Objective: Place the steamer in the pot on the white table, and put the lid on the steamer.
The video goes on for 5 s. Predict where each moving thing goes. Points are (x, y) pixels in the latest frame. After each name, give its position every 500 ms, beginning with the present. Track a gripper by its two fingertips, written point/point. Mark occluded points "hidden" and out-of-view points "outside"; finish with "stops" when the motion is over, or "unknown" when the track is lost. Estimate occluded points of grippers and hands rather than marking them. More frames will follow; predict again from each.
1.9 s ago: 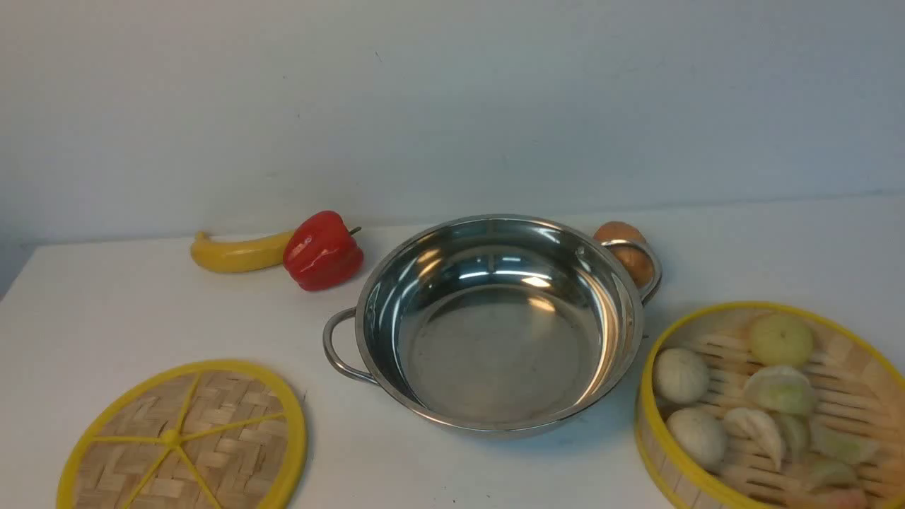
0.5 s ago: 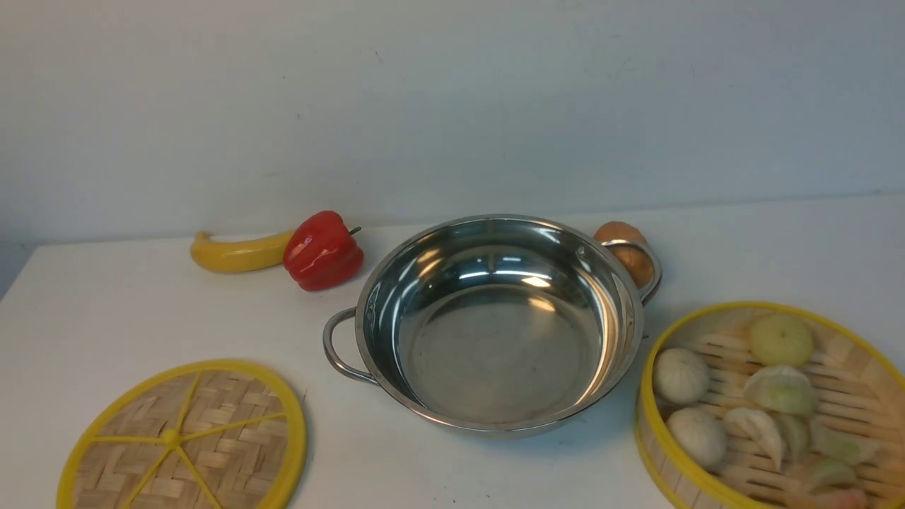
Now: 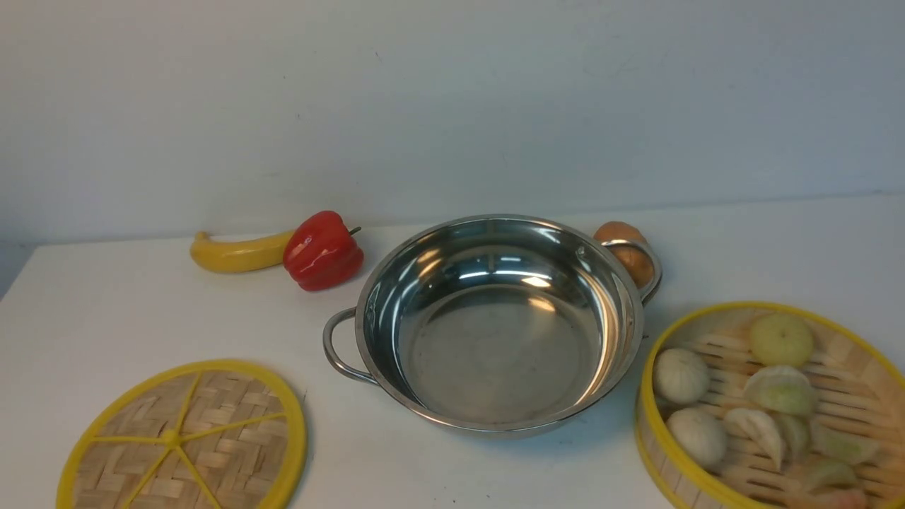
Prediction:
bamboo steamer with dumplings: (776, 417) (776, 417) (776, 417) (776, 417) (776, 417) (776, 417) (776, 417) (776, 417) (776, 419) (775, 421) (809, 426)
robot's left gripper: outside outside outside outside outside (112, 434)/(147, 430) (119, 433)/(154, 429) stops
robot's right gripper: outside outside outside outside outside outside outside outside (904, 423)/outside outside outside

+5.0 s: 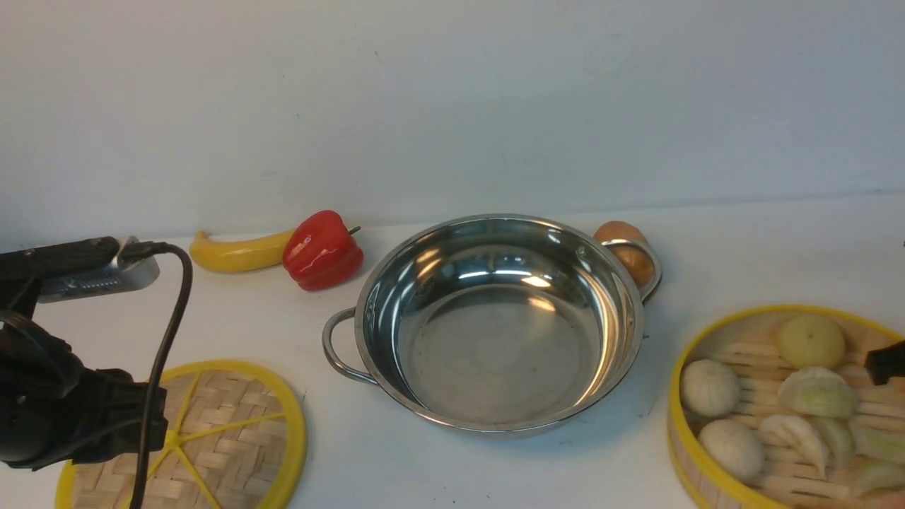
bamboo steamer with dumplings: (809, 426) (855, 400) (863, 370) (761, 224) (597, 220) (539, 255) (512, 283) (496, 295) stops
robot's right gripper: outside outside outside (902, 207)/outside (676, 203)/(682, 202) (619, 236)/(625, 235) (613, 267)/(619, 266) (581, 263)/(586, 263) (592, 268)/(597, 267) stops

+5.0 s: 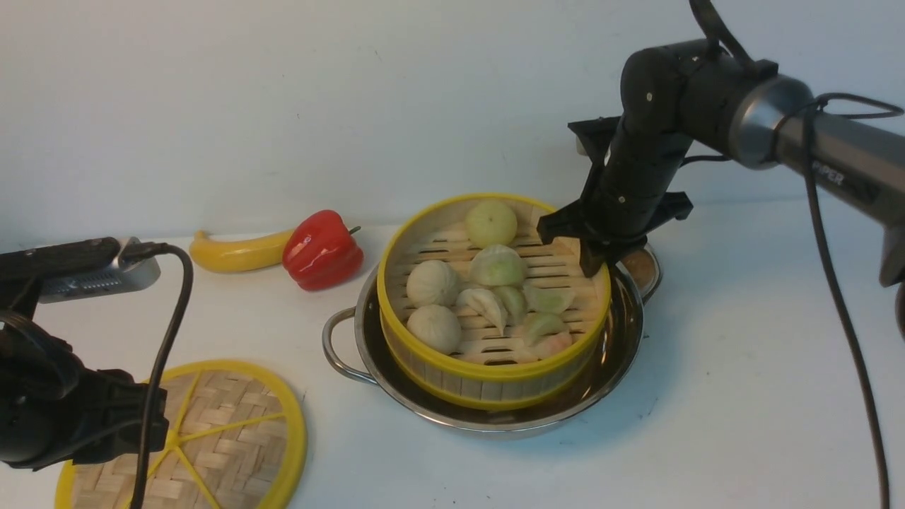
bamboo steamer with dumplings: (493, 301) (496, 307) (502, 322) stops
robot's left gripper: (125, 433)/(159, 429) (125, 433)/(159, 429) (125, 433)/(159, 429) (125, 433)/(159, 429) (125, 433)/(159, 429) (125, 435)/(158, 431) (124, 427)/(158, 423) (134, 414)/(171, 409) (145, 421)/(196, 413) (157, 440)/(206, 433) (176, 430)/(193, 427)
robot's right gripper: (589, 270)/(595, 269) (589, 270)/(595, 269) (598, 295)/(603, 294) (591, 295)/(597, 294) (589, 294)/(598, 292) (581, 292)/(603, 287) (610, 226)/(640, 217) outside outside outside outside

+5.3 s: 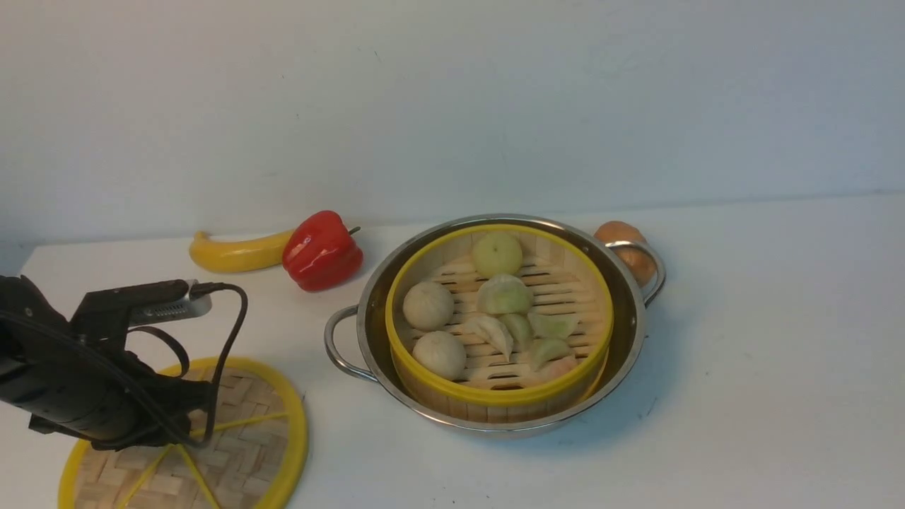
woven lid with yellow rim: (182, 447) (154, 339) (290, 267) (443, 237) (487, 245) (500, 270) (502, 282) (499, 293) (498, 303) stops
robot's left gripper: (176, 430)/(191, 428) (88, 316)/(107, 315) (293, 213)/(309, 215) (470, 172)/(484, 177) (499, 187)/(513, 191) (513, 213)/(528, 217) (502, 226)/(516, 231) (499, 228)/(513, 233) (500, 250)/(514, 256) stops

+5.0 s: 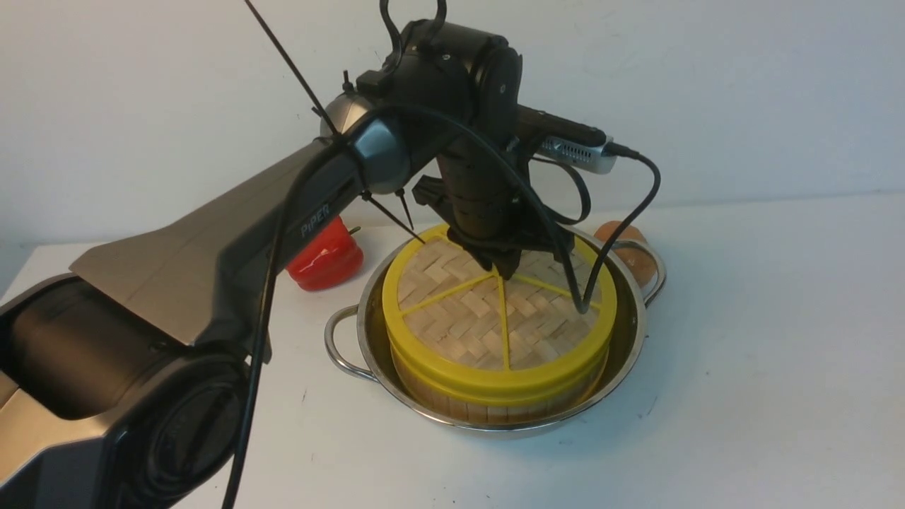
robot's left gripper: (502, 252)/(515, 257) (503, 252)/(517, 258) (503, 252)/(517, 257) (503, 252)/(517, 257) (503, 252)/(517, 257) (503, 252)/(517, 258) (496, 249)/(524, 259) (491, 204)/(521, 215) outside (18, 9)/(18, 9) outside

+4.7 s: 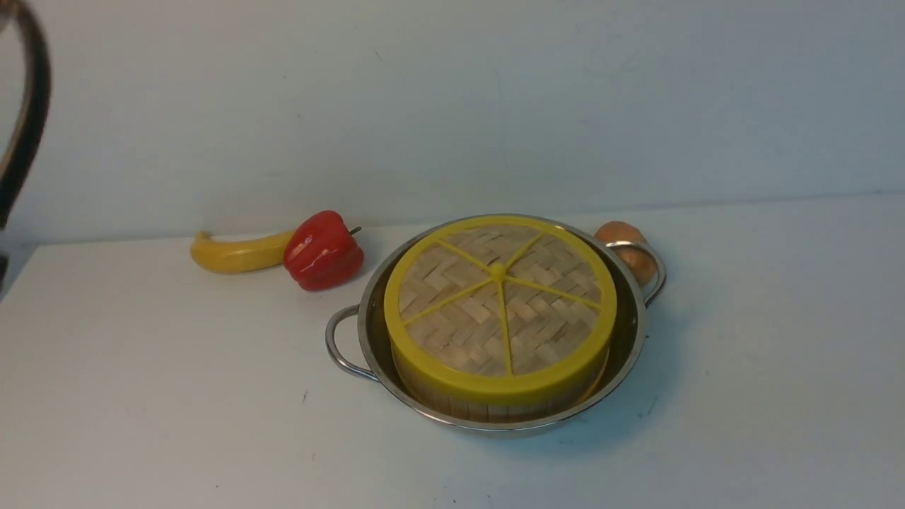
robot's left gripper: outside outside outside outside outside outside outside (9, 504)/(33, 504) stops

